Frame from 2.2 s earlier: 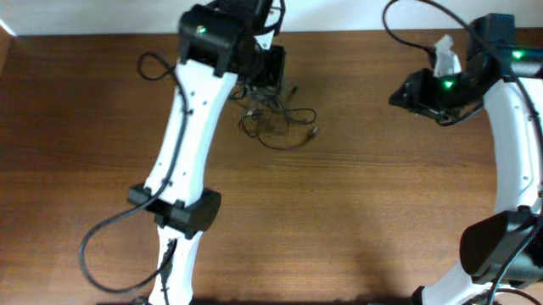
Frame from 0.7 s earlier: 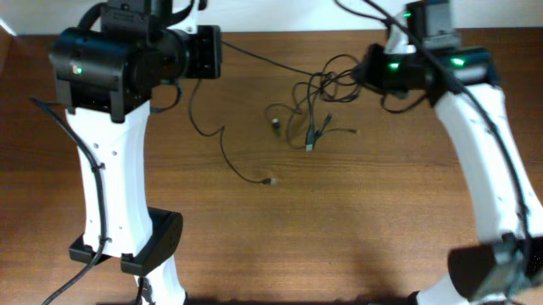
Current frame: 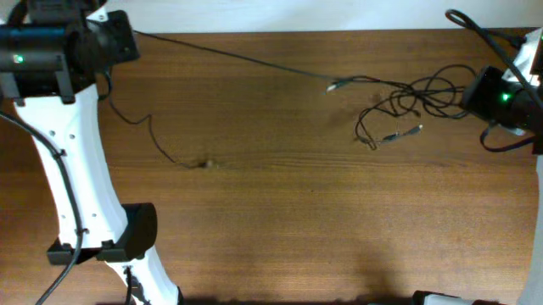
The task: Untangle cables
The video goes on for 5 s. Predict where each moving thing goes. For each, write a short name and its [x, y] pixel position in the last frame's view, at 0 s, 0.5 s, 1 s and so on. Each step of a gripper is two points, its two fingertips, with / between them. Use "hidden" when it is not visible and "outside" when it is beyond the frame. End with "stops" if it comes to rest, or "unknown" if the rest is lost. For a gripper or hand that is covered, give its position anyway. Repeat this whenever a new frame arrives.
long black cable: [246, 72] [216, 85] [47, 172] [47, 144] [19, 161] [28, 166] [37, 171] [43, 175] stops
thick black USB cable: [411, 91] [440, 105] [465, 127] [454, 130] [452, 133] [451, 135] [450, 137] [418, 136] [338, 132] [313, 134] [305, 136]
thin black USB cable: [414, 112] [424, 125] [437, 141] [434, 141] [433, 143] [432, 144] [431, 144] [403, 144] [335, 141] [303, 149] [294, 151]
robot's left gripper: [113, 43]/[113, 43] [34, 62]/[34, 62] outside outside outside outside outside outside [70, 82]/[115, 61] [253, 64]/[278, 75] [311, 78]/[315, 81]
robot's right gripper: [470, 93]/[470, 94] [496, 100]/[497, 100] [511, 103]/[511, 103] [503, 104]/[503, 104] [499, 108]/[500, 108] [497, 112]/[498, 112] [495, 112]/[495, 112] [494, 112]/[494, 113] [362, 103]/[362, 103] [326, 104]/[327, 104] [321, 103]/[321, 103]

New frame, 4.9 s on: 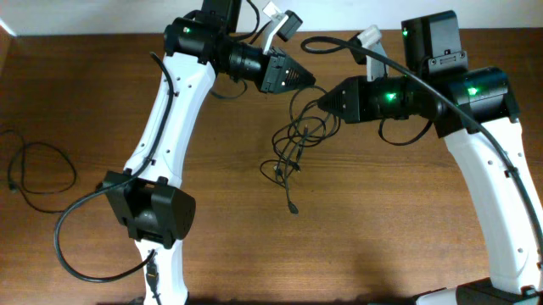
thick black USB cable: [305, 136] [308, 136] [308, 125] [303, 90] [306, 95] [309, 105] [307, 95] [316, 110] [292, 95] [291, 97] [295, 95]
thin black USB cable: [294, 152] [296, 151] [297, 142] [285, 107] [287, 119] [293, 136] [298, 132] [308, 147] [287, 148] [284, 149] [312, 145]
robot's left gripper: [311, 78]/[314, 81] [284, 60]/[288, 65] [312, 84]/[313, 85] [278, 48]/[278, 48] [283, 75]/[283, 75] [296, 82]/[296, 82] [302, 86]/[302, 86] [312, 86]/[312, 86] [283, 76]/[283, 76] stops
robot's right gripper: [321, 103]/[321, 103] [325, 101]/[326, 101] [325, 94]/[325, 94] [354, 111]/[382, 112] [331, 92]/[357, 90] [324, 81]/[349, 80] [309, 63]/[330, 62] [297, 58]/[313, 58] [323, 87]/[323, 87] [301, 92]/[311, 94] [307, 103]/[310, 104]

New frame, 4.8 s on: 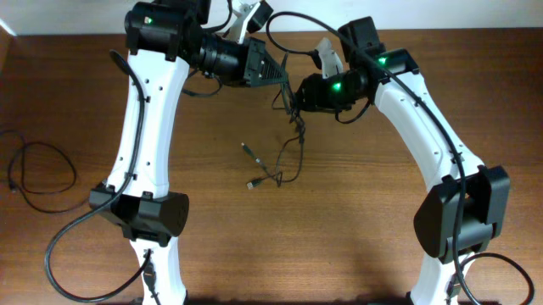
thick black USB cable: [289, 97] [304, 93] [273, 97] [237, 102] [150, 130] [125, 92] [63, 38] [61, 112] [59, 136] stops
thin black USB cable: [285, 150] [353, 137] [419, 123] [439, 122] [452, 175] [458, 161] [456, 161] [456, 161] [438, 155] [358, 133] [329, 122]
robot's left gripper: [287, 77]/[287, 77] [246, 78]/[246, 78] [173, 74]/[173, 74] [104, 83]/[104, 83] [43, 107]/[43, 107] [41, 14]/[41, 14] outside [3, 82]/[34, 67] [39, 74]/[79, 52] [136, 23]/[181, 24] [281, 57]/[307, 84]
robot's right gripper: [293, 102]/[305, 104] [380, 101]/[380, 101] [510, 97]/[510, 97] [534, 111]/[534, 111] outside [517, 104]/[517, 104] [512, 106]/[512, 106] [512, 107]/[512, 107] [464, 99]/[464, 99] [357, 62]/[357, 62] [346, 60]/[346, 60]

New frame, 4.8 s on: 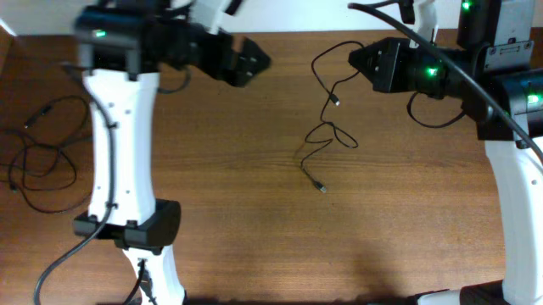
thin black USB cable: [330, 120] [328, 125] [325, 129] [283, 145] [181, 179] [79, 213] [45, 214] [54, 200] [55, 202] [51, 204] [49, 205]
robot's left gripper: [235, 44]/[271, 63] [312, 59]/[326, 86] [347, 79]/[350, 100] [336, 85]/[336, 85] [247, 33]/[247, 33] outside outside outside/[8, 137] [30, 94]/[83, 70] [179, 65]/[229, 80] [179, 65]/[229, 80]
robot's right gripper: [350, 58]/[350, 58] [345, 60]/[345, 60] [345, 50]/[345, 50] [355, 44]/[360, 44] [351, 51]/[389, 57] [357, 61]/[397, 70] [357, 69]/[397, 77] [356, 72]/[397, 78] [357, 74]/[398, 78] [371, 95]/[418, 89] [391, 103]/[444, 93]

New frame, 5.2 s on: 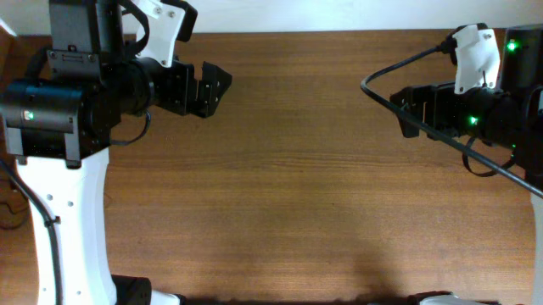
robot's left gripper: [179, 65]/[229, 80] [180, 65]/[229, 80] [180, 65]/[229, 80] [180, 65]/[229, 80] [180, 65]/[229, 80] [180, 65]/[229, 80] [165, 98]/[216, 115] [152, 159]/[201, 171] [155, 183]/[201, 190] stops
robot's right gripper: [392, 100]/[447, 91] [405, 71]/[470, 44] [398, 168]/[453, 154] [382, 190]/[428, 177] stops

